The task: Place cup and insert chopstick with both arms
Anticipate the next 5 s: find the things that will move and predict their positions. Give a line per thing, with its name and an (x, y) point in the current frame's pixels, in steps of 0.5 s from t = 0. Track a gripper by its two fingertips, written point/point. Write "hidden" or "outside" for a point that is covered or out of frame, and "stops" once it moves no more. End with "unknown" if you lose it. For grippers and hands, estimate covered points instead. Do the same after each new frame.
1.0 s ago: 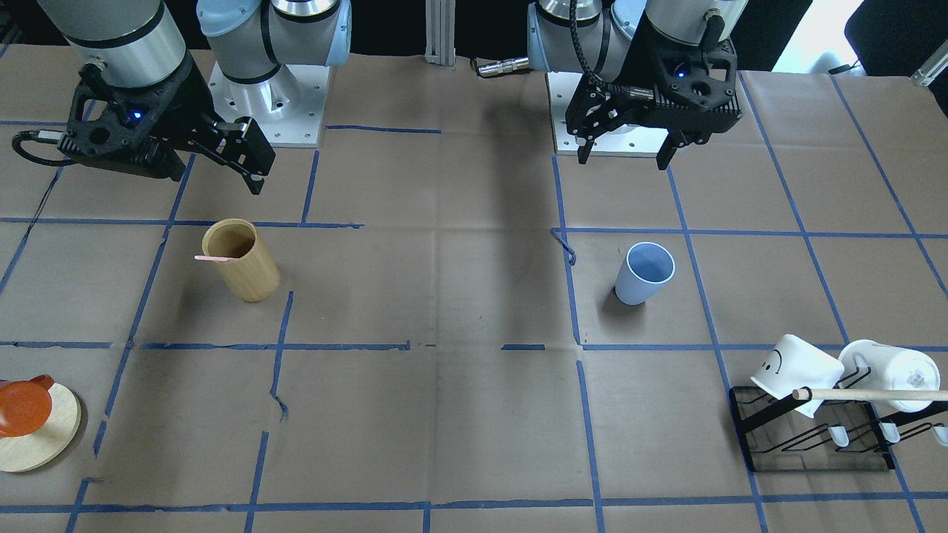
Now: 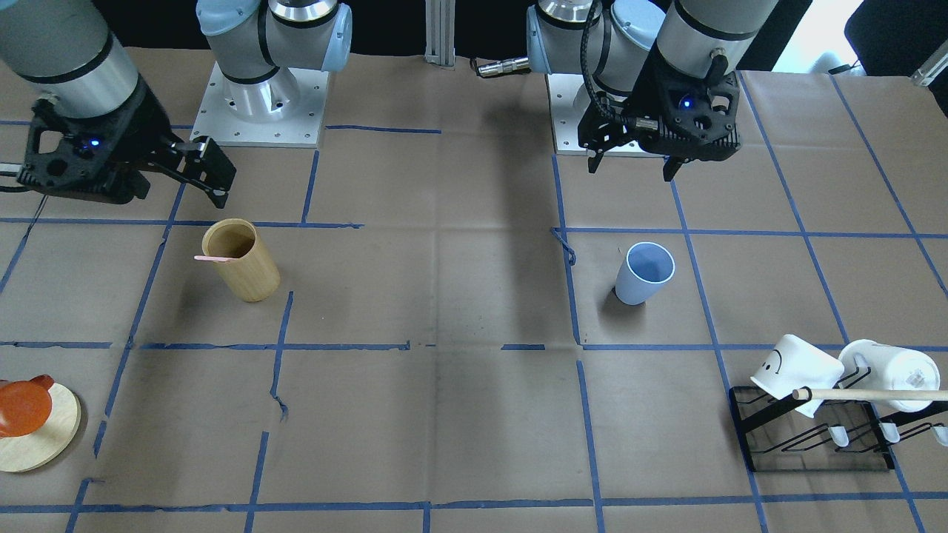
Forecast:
light blue cup: (644, 274) (644, 274) (644, 274) (644, 274) (582, 287) (515, 301) (461, 312) (442, 315) (434, 317) stops
pink chopstick: (225, 259) (225, 259) (225, 259) (225, 259) (226, 260) (227, 261) (222, 254) (195, 219) (183, 195) (245, 225) (328, 261)
robot's left gripper: (664, 178)/(595, 171) (667, 225)/(609, 218) (647, 263)/(596, 258) (626, 270)/(605, 269) (616, 270)/(613, 270) (530, 282)/(527, 282) (432, 302)/(429, 302) (424, 307)/(412, 308) (459, 293)/(404, 294) (556, 222)/(487, 215) (613, 185)/(541, 175)
robot's right gripper: (225, 203)/(153, 193) (190, 230)/(124, 218) (226, 273)/(164, 264) (235, 272)/(173, 263) (224, 265)/(192, 260) (210, 264)/(206, 263) (193, 260)/(189, 259) (148, 209)/(143, 208) (147, 183)/(141, 183) (193, 222)/(187, 221) (314, 260)/(309, 259)

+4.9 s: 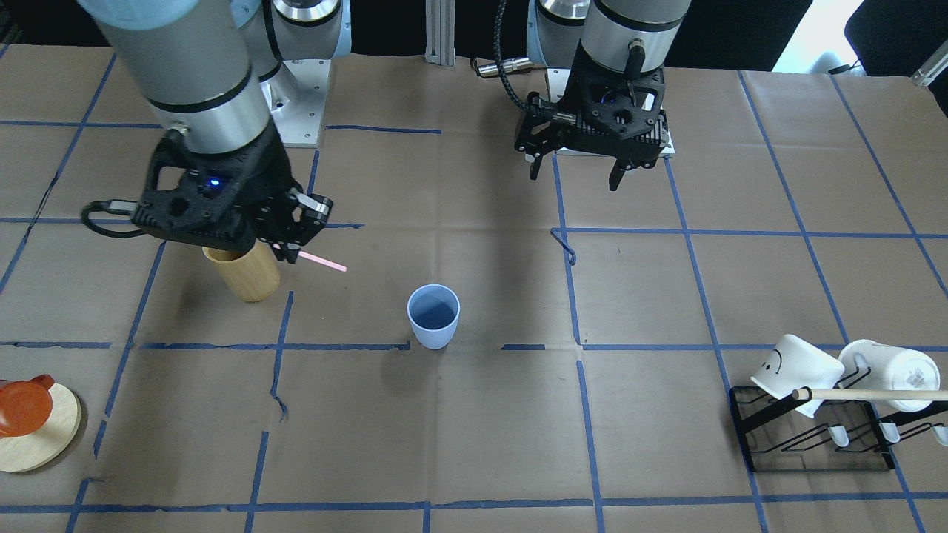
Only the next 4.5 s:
pink chopstick: (317, 259) (381, 269) (415, 280) (430, 293) (430, 306) (430, 319) (430, 325) stops
robot's left gripper: (607, 187)/(535, 177) (627, 180)/(555, 171) stops
robot's right gripper: (290, 256)/(285, 255) (404, 270)/(399, 268) (420, 287)/(416, 286) (418, 301)/(414, 300) (423, 317)/(418, 316) (438, 320)/(405, 312) (388, 301)/(314, 285) (309, 242)/(232, 230) (265, 215)/(193, 202) (257, 214)/(184, 200)

